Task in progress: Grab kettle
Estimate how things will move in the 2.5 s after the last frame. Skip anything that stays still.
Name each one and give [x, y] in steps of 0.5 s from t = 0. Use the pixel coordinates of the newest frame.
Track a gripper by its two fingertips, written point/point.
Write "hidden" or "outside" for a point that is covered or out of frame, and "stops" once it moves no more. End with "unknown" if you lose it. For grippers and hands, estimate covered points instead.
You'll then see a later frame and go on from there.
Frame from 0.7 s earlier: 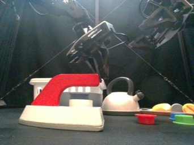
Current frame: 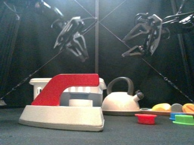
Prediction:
left gripper: [83, 61]/[88, 58] [73, 60]/[75, 56] [61, 55]/[62, 50] [52, 49]/[53, 44] [52, 52]/[53, 46] [52, 52]/[53, 47]
right gripper: [123, 41]/[122, 55] [119, 52]/[125, 63] [117, 64]/[127, 72] [119, 77]/[128, 81] [122, 84]/[128, 85] [124, 87]/[126, 86]

